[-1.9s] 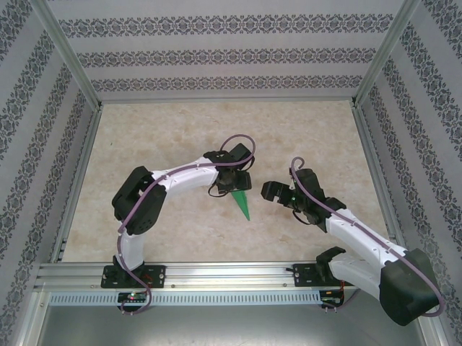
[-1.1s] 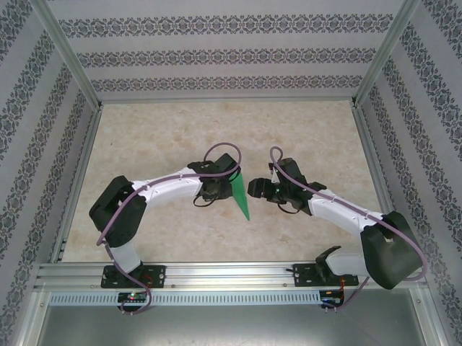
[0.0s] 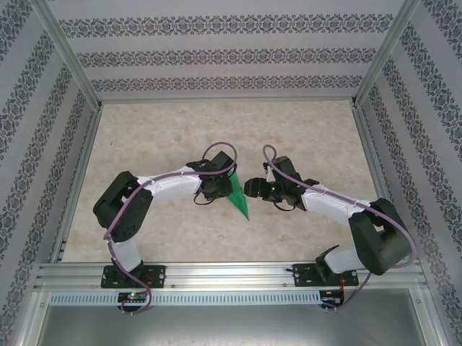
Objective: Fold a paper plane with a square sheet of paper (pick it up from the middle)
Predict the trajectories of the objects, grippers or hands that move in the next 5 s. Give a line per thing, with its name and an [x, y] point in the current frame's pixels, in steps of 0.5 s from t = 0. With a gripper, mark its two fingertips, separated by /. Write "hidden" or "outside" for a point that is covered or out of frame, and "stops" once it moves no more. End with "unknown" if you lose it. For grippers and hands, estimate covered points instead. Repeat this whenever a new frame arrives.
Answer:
green paper plane: [235, 191] [234, 192] [233, 192] [233, 192] [233, 192] [236, 187] [241, 179] [245, 173] [246, 174] [246, 175] [240, 172]
robot's left gripper: [222, 193]/[225, 192] [222, 192]/[223, 192] [223, 193]/[223, 192] [223, 193]/[223, 192] [223, 193]/[223, 192] [223, 193]/[223, 192] [222, 190]/[227, 188] [211, 179]/[220, 176] [201, 182]/[209, 178] stops
robot's right gripper: [245, 190]/[259, 193] [237, 196]/[248, 199] [232, 197]/[242, 199] [231, 199]/[239, 199] [234, 201]/[238, 201] [234, 202]/[237, 202] [238, 198]/[238, 198] [249, 177]/[249, 177] [249, 180]/[249, 180] [249, 185]/[251, 185] [248, 185]/[250, 185]

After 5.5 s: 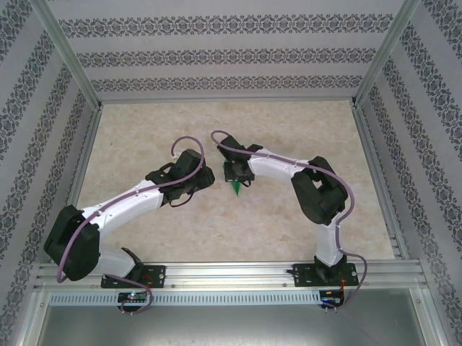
robot's left gripper: [199, 181]/[209, 177] [191, 181]/[203, 175] [190, 181]/[203, 176] [190, 181]/[202, 176] [188, 180]/[201, 175] [188, 180]/[201, 175] [188, 180]/[200, 175] [160, 169]/[186, 161] [119, 164]/[147, 157] [117, 163]/[144, 157] [129, 165]/[154, 162]
robot's right gripper: [235, 177]/[236, 177] [233, 180]/[235, 180] [232, 180]/[234, 180] [232, 179]/[234, 179] [232, 179]/[235, 179] [231, 175]/[238, 175] [240, 150]/[252, 151] [295, 139]/[326, 144] [302, 162]/[328, 163] [306, 158]/[331, 160] [306, 153]/[331, 155]

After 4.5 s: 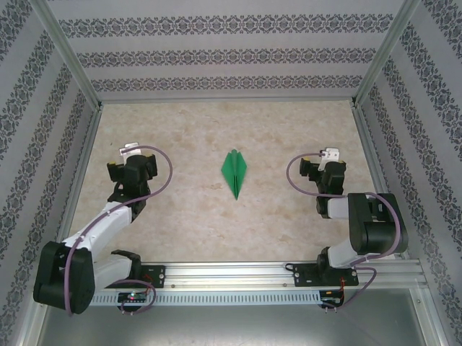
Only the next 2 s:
robot's left gripper: [117, 163]/[144, 157] [129, 165]/[155, 162] [134, 160]/[159, 159] [134, 160]/[159, 158] [138, 159]/[163, 159]

